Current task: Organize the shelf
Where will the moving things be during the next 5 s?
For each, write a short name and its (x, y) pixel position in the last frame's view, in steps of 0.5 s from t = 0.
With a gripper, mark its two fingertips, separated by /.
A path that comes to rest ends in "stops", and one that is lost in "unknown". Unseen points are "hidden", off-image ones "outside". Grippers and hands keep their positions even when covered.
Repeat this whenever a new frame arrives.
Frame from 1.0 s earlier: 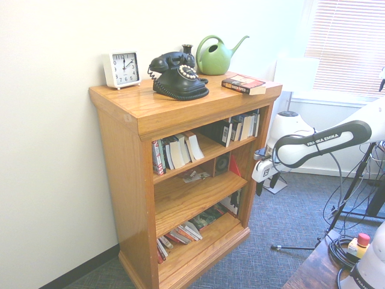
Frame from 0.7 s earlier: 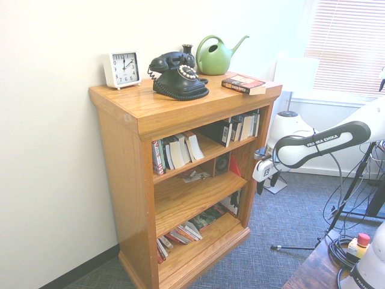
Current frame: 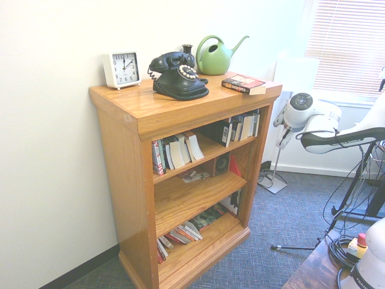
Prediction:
red and black paperback book: (244, 84) (244, 84) (244, 84) (244, 84) (244, 84) (243, 84) (242, 84) (241, 84) (248, 82) (255, 98) (257, 129)
robot gripper: (288, 134)/(279, 146) (282, 106)/(274, 123) (273, 94)/(269, 113) (265, 87)/(262, 107) (259, 82)/(256, 102) (257, 81)/(254, 100) (255, 83)/(253, 95) (253, 84)/(252, 92) (262, 82)/(259, 89) (270, 98)/(266, 104) (274, 126)/(269, 133)

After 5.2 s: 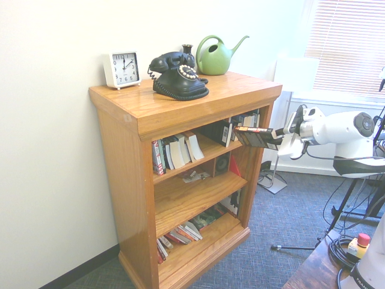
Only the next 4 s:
red and black paperback book: (257, 138) (243, 140) (226, 144) (217, 143) (210, 141) (204, 141) (200, 141) (200, 144) (199, 146)
robot gripper: (275, 134)/(269, 141) (259, 136)/(253, 143) (240, 140)/(234, 146) (230, 139)/(225, 145) (222, 138)/(217, 144) (214, 139)/(208, 145) (210, 140)/(203, 147) (214, 143)/(204, 153) (215, 141)/(203, 157)

